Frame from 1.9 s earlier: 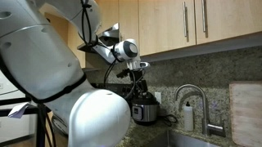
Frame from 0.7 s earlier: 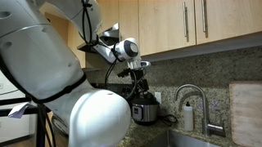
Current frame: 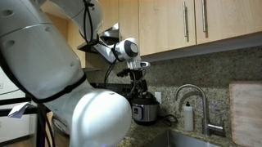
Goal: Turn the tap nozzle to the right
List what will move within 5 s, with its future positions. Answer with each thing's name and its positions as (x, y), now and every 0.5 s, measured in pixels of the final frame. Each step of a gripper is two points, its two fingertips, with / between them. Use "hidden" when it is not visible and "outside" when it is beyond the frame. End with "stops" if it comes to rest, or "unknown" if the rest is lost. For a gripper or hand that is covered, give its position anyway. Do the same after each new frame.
gripper: (144, 99)/(137, 98) (148, 102)/(140, 101) (146, 106)/(142, 104) (145, 108)/(145, 105) (141, 111)/(145, 108) (151, 115)/(154, 111) (154, 114)/(158, 110) (166, 109)/(170, 105) (165, 107)/(167, 104) (169, 103)/(171, 99) (171, 105)/(173, 101)

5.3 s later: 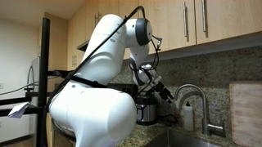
gripper: (171, 103)/(173, 99) (172, 102)/(174, 99) (173, 101)/(175, 97) (173, 99)/(176, 96) (170, 98)/(172, 96) (173, 94)/(174, 92) (179, 92)/(180, 90) (180, 94)/(182, 92) (178, 96)/(181, 93) (177, 97)/(180, 95) (177, 101)/(180, 99)

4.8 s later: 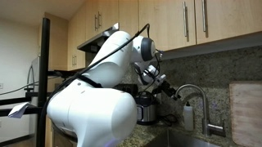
gripper: (177, 100)/(181, 98) (176, 102)/(180, 100) (176, 104)/(180, 101) (176, 104)/(181, 101) (176, 105)/(182, 101) (175, 105)/(181, 102) (174, 105)/(181, 102) (174, 106)/(182, 102) (175, 106)/(183, 103) (175, 107)/(183, 103) (169, 103)/(178, 101)

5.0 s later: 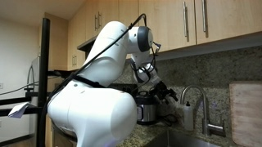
curved steel tap nozzle: (197, 100) (197, 100) (198, 101) (200, 101) (203, 101) (207, 101) (208, 101) (208, 101) (208, 101) (205, 101) (203, 101)
gripper: (169, 103)/(178, 101) (168, 100)/(178, 97) (174, 100)/(186, 98) (177, 100)/(189, 98) (185, 100)/(199, 98) (192, 100)/(207, 98) (200, 101)/(217, 99) (208, 102)/(225, 99) (209, 104)/(225, 100) (204, 110)/(221, 107) (185, 118)/(202, 118)

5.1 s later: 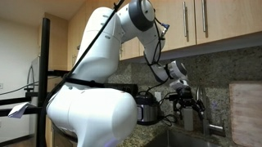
gripper: (183, 120)/(202, 120) (188, 124)/(206, 122) (184, 118)/(200, 116) (170, 116)/(185, 115) (170, 120)/(185, 122) (168, 125)/(182, 129) (173, 129)/(186, 136) (206, 120)/(223, 127) (223, 99)/(243, 101) (215, 98)/(234, 98) (212, 106)/(231, 108)

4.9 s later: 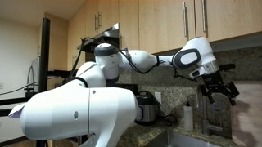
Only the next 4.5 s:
gripper: (214, 104)/(234, 105) (212, 112)/(232, 116) (212, 102)/(235, 105) (201, 92)/(221, 92) (198, 89)/(215, 88) (196, 90)/(213, 89) (196, 97)/(215, 97) (194, 104)/(212, 106) (193, 98)/(209, 98) (203, 99)/(219, 99)

